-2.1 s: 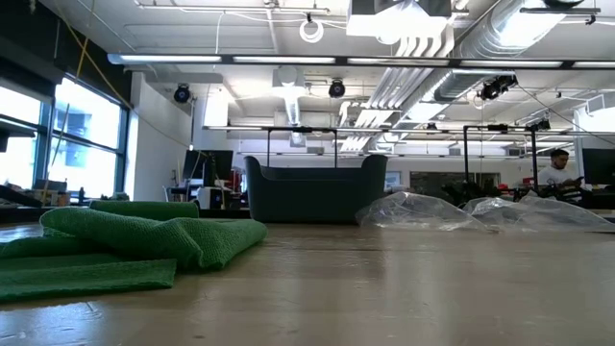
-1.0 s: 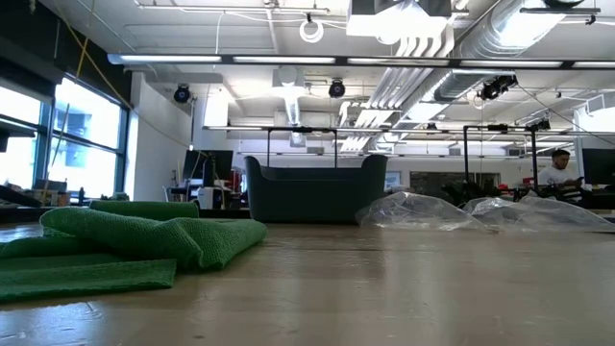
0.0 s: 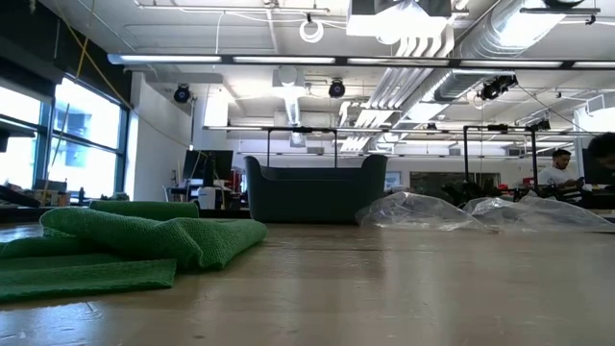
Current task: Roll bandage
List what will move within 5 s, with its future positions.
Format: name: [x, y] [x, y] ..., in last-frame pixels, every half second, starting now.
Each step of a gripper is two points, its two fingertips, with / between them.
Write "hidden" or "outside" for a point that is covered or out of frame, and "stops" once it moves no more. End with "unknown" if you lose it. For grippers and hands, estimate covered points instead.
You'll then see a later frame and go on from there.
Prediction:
teal rolled bandage: hidden hidden [459, 47] [503, 158] [552, 201] [574, 209] [577, 225] [578, 232] stops
clear plastic bag: [421, 212] [421, 212] [421, 212] [421, 212] [421, 212] [421, 212] [421, 212] [427, 209] [386, 121] [363, 53] [361, 33]
right gripper: outside outside outside [594, 213]/[575, 197] [604, 204]/[570, 188] [572, 196]/[543, 185] [507, 195]/[504, 189] [474, 211]/[480, 209] outside outside outside

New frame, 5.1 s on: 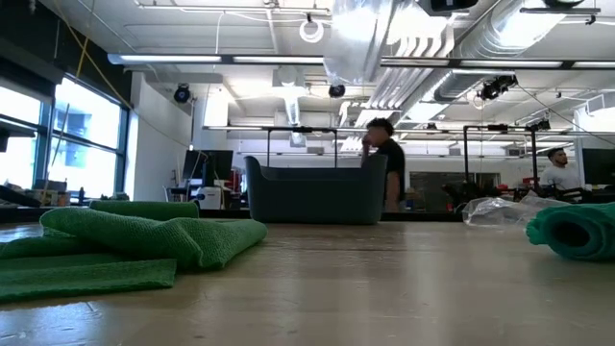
clear plastic bag: [360, 29] [387, 40] hidden hidden hidden hidden hidden hidden hidden hidden hidden

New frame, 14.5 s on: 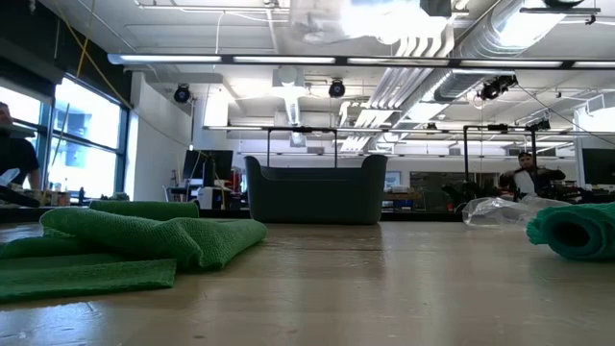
teal rolled bandage: [578, 232] [578, 232] [578, 232] [578, 232] [578, 232] [578, 232] [578, 232] [578, 232] [578, 232] [575, 223] [561, 177]
clear plastic bag: [348, 10] [347, 13] [346, 16] [345, 17] [347, 15] [364, 15] [327, 35] [298, 55] [298, 54] [297, 55] [299, 59]
left gripper: outside outside outside outside outside outside [298, 8]/[303, 3] [283, 21]/[288, 15] [283, 16]/[289, 10] [284, 14]/[290, 8] [289, 19]/[295, 13]
right gripper: outside outside outside outside outside outside outside outside outside [613, 192]/[594, 186] [612, 166]/[588, 163]

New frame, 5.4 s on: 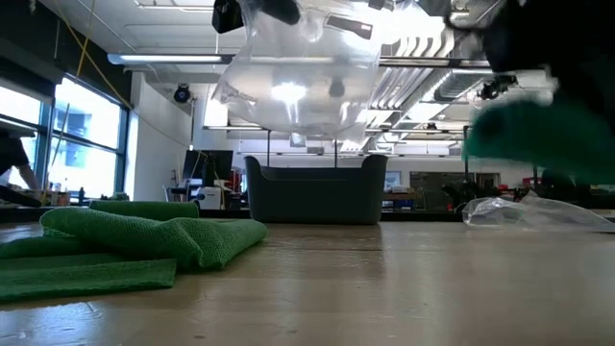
teal rolled bandage: [550, 141] hidden hidden hidden hidden [384, 10] [389, 18] [389, 9] [363, 7] hidden [335, 2]
clear plastic bag: [302, 62] [298, 52] [317, 35] [320, 40] [323, 48] [322, 55] [322, 59] [331, 58] [336, 52] [333, 32] [333, 22]
left gripper: [293, 24]/[299, 17] [297, 12]/[302, 6] outside outside outside outside outside outside outside outside outside
right gripper: [611, 146]/[582, 144] outside outside outside outside [419, 23]/[408, 14] [430, 33]/[418, 23] [437, 15]/[424, 9] outside outside outside

